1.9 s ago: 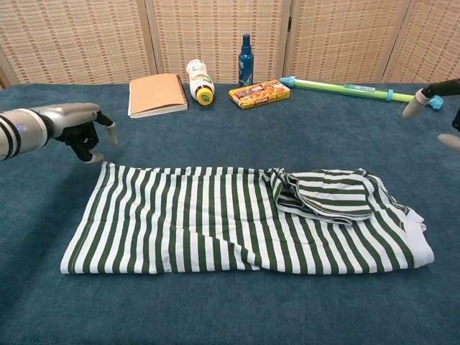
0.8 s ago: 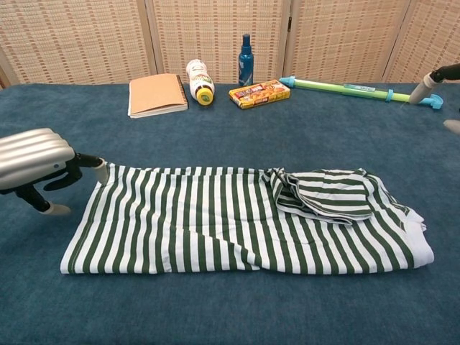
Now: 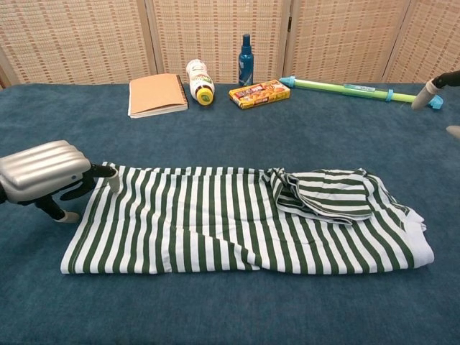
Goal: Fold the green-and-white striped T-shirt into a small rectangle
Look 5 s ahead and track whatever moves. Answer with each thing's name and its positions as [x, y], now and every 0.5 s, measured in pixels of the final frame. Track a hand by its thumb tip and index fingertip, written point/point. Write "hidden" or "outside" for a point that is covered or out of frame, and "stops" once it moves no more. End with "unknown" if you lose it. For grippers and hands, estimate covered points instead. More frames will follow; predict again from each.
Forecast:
green-and-white striped T-shirt: [243, 221] [243, 221] [243, 221] [247, 221] [250, 220] [244, 216] [190, 213] [163, 209] [160, 206] [183, 209] [203, 213]
left robot hand: [79, 218]/[116, 192] [88, 217]/[124, 192] [92, 215]/[118, 195] [103, 209]/[121, 194] [114, 200]/[125, 189] [91, 180]/[103, 170] [33, 170]/[47, 159] [23, 160]/[37, 149] [62, 150]/[77, 140] [140, 154]/[155, 146] [202, 171]/[215, 164]
right robot hand: [447, 129]/[413, 109] [451, 129]/[418, 107] [451, 128]/[418, 108] [453, 128]/[420, 108] [454, 127]/[421, 106] [454, 125]/[421, 105] [446, 123]/[412, 102] [446, 120]/[413, 99] [456, 116]/[426, 94] [459, 112]/[441, 88] outside

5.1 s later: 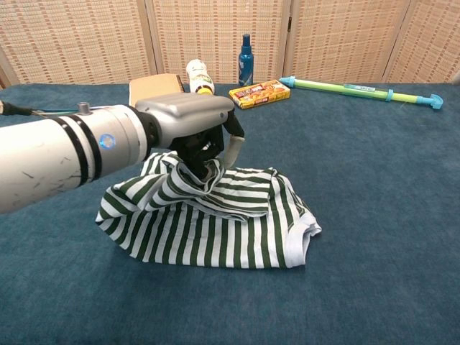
green-and-white striped T-shirt: [206, 213] [217, 214] [224, 214] [227, 213] stops
left robot hand: [214, 175]/[226, 167] [248, 183]/[258, 175] [271, 196]/[281, 186] [289, 204]/[299, 193] [290, 201]/[305, 175] [273, 190]/[308, 112] [238, 181]/[274, 108] [226, 188]/[262, 116] [245, 174]/[272, 103] [256, 166]/[276, 91] [206, 152]/[226, 78]

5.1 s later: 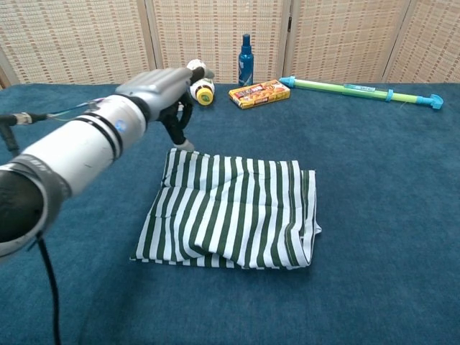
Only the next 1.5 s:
left robot hand: [193, 149]/[213, 75] [89, 158]/[112, 81] outside outside

